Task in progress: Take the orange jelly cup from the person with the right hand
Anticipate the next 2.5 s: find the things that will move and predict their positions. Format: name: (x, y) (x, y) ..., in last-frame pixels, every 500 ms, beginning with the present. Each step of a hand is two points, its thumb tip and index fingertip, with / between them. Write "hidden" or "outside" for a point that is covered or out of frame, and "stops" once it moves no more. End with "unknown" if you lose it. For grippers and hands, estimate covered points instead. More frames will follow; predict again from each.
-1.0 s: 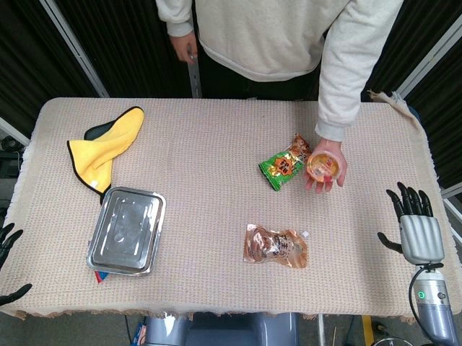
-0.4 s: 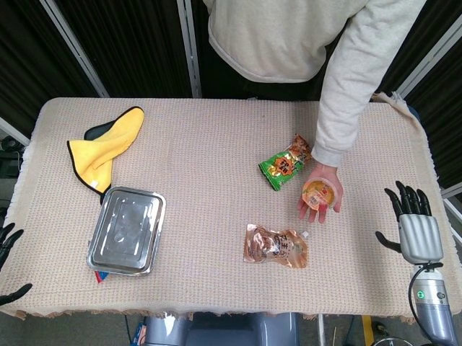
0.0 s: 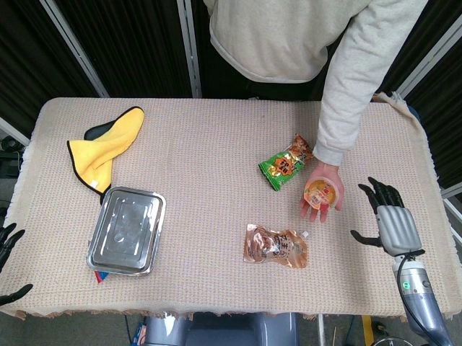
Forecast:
orange jelly cup: (320, 193) (320, 192) (317, 192) (315, 190) (338, 195) (361, 226)
right robot hand: (352, 231)/(359, 185) (325, 217)/(328, 171) (316, 210)/(319, 173) (314, 208)/(318, 172) (337, 213)/(342, 175) (359, 242)/(365, 208)
human hand on the right: (338, 210)/(323, 221) (336, 208)/(321, 220) (333, 208)/(318, 221) (328, 209)/(312, 222) (326, 210)/(308, 222) (326, 210)/(307, 221)

